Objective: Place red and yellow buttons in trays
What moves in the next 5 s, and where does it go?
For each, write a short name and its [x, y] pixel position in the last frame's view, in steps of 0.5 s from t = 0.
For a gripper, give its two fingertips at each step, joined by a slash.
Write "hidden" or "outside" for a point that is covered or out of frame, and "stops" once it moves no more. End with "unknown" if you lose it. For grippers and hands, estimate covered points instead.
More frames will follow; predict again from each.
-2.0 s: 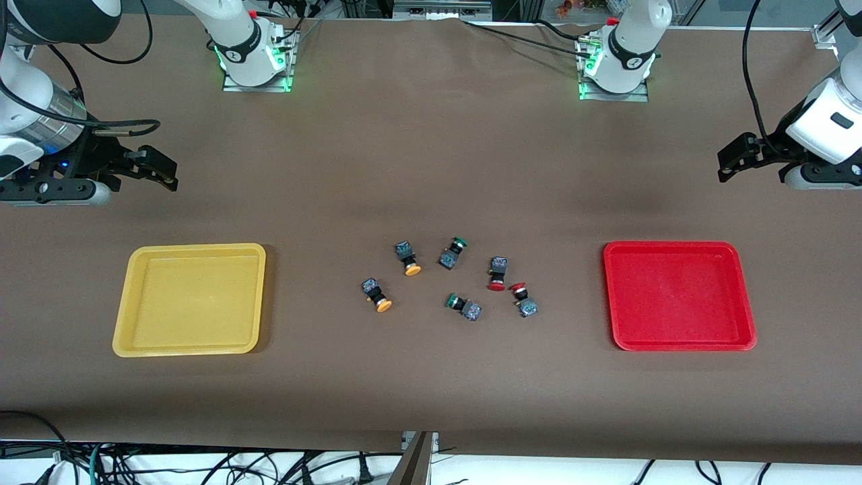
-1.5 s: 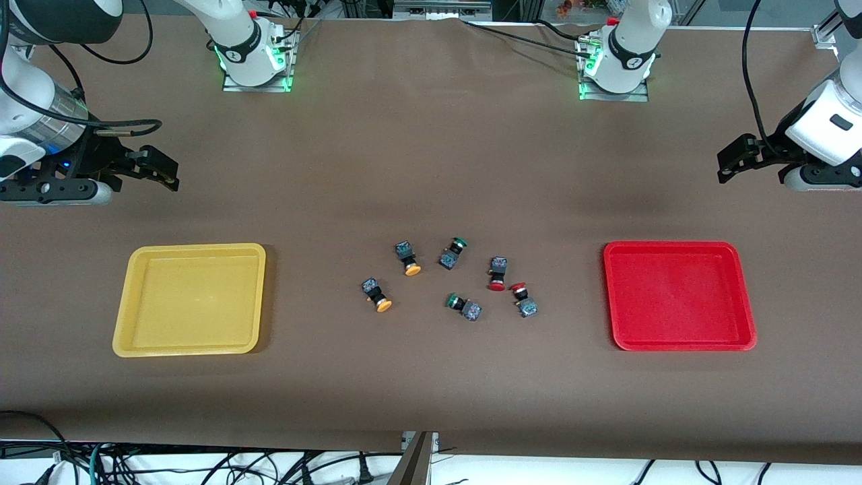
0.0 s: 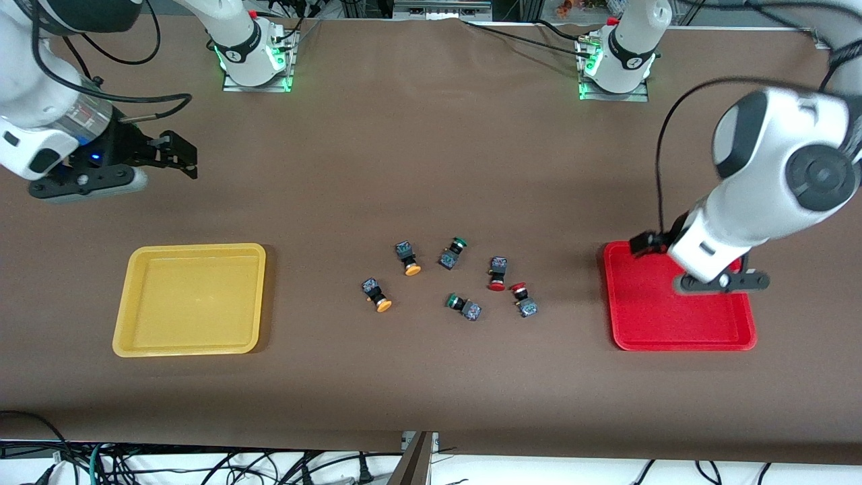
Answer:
yellow push button: [377, 295] [377, 295] [377, 295] [377, 295] [378, 296] [381, 295] [381, 295] [354, 297] [285, 301] [216, 306] [218, 306]
red push button: [524, 300] [524, 300] [524, 300] [524, 300] [524, 300] [524, 301] [541, 304] [578, 307] [611, 306] [644, 306] [638, 304]
robot's left gripper: [637, 251]/[685, 249] [547, 309]/[582, 291] [517, 309]/[549, 292] [514, 306]/[546, 289] [512, 316]/[543, 300] [517, 312]/[533, 304] [525, 315]/[538, 308] [586, 318]/[602, 314] [614, 317]/[631, 316] [635, 312]/[651, 317] [632, 309]/[647, 314]
robot's right gripper: [139, 184]/[192, 176] [180, 211]/[228, 196] [301, 267]/[340, 250] [351, 284]/[384, 268] [360, 294]/[393, 280] [360, 297]/[393, 282] [360, 295]/[391, 282] [366, 295]/[380, 288] [284, 305]/[298, 296] [199, 307]/[213, 297] [199, 312]/[226, 294]

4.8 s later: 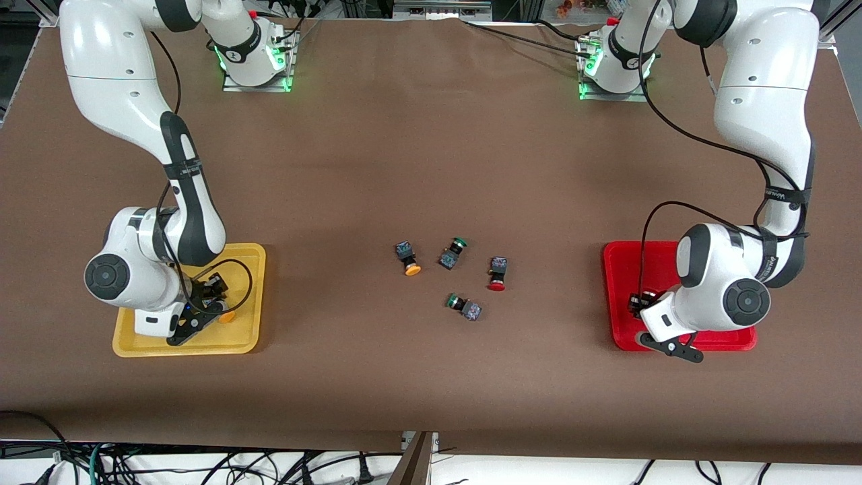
yellow push button: [407, 259] [407, 259] [407, 259] [407, 259] [407, 259] [402, 261] hidden hidden hidden [241, 278] [241, 278]
robot's left gripper: [633, 309]/[649, 314] [630, 308]/[646, 313] [624, 307]/[659, 319] [617, 306]/[654, 315] [603, 305]/[641, 311] [552, 299]/[589, 295] [522, 289]/[559, 283] [497, 281]/[533, 276] [478, 276]/[513, 271] [483, 274]/[504, 271] [521, 287]/[537, 284]
robot's right gripper: [203, 308]/[220, 296] [222, 301]/[257, 283] [341, 256]/[377, 244] [379, 246]/[413, 236] [385, 255]/[418, 245] [395, 256]/[416, 249] [333, 265]/[349, 259] [230, 279]/[245, 270] [218, 276]/[232, 267] [225, 277]/[242, 267] [211, 293]/[247, 276]

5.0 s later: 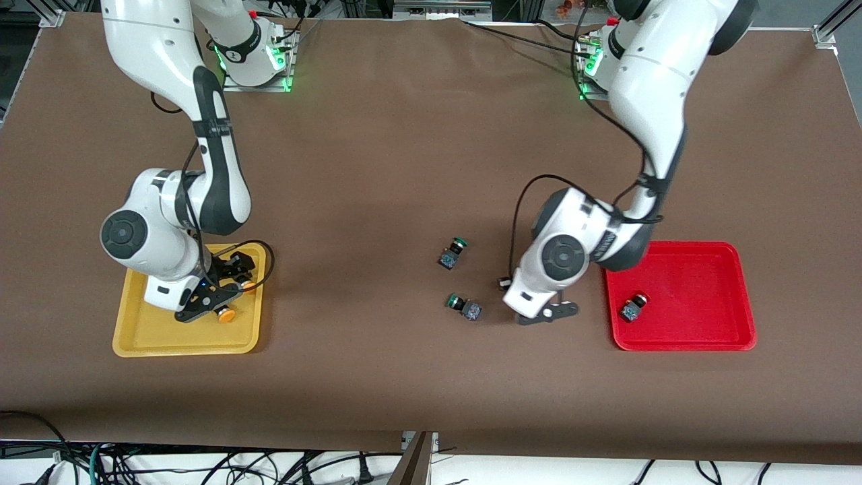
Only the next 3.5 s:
red push button: hidden [630, 294] [690, 290] [688, 292] stops
robot's left gripper: [513, 285]/[530, 282] [616, 290]/[635, 290] [678, 284]/[695, 289] [682, 287]/[698, 294] [676, 286]/[710, 303] [669, 273]/[713, 283] [729, 241]/[786, 248] [756, 201]/[815, 199]
robot's right gripper: [211, 292]/[247, 274] [262, 269]/[303, 262] [213, 226]/[258, 223] [177, 206]/[222, 199] [144, 178]/[194, 171] [139, 178]/[191, 171] stops

